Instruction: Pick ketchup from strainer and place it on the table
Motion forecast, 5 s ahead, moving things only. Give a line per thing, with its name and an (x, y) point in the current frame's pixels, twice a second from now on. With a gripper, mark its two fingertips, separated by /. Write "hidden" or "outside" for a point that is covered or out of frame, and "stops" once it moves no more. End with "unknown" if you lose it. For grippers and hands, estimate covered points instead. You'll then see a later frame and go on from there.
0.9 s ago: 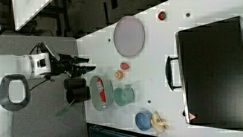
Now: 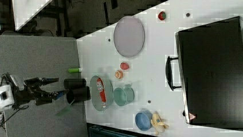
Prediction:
red ketchup bottle: (101, 92) (101, 92) (101, 92) (101, 92) (101, 92) (101, 92) (101, 92) (96, 92) (88, 91) (80, 89) (98, 84)
black robot gripper: (59, 79)/(69, 91) (61, 93)/(71, 96) (67, 98)/(73, 97) (76, 96)/(80, 95) (87, 93)/(89, 93) (99, 91)/(98, 92) (103, 90)/(102, 91) (98, 91)/(97, 92) (90, 90)/(88, 91) (83, 88)/(81, 89) (101, 83)/(99, 84)

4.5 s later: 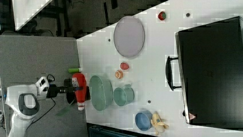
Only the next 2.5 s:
red ketchup bottle: (80, 89) (98, 84) (115, 79) (129, 77) (137, 80) (144, 82)
black robot gripper: (82, 89)/(80, 89) (101, 84)/(98, 84) (119, 79)/(116, 79) (132, 77)/(128, 78) (137, 79)/(134, 79) (142, 81)/(139, 81)

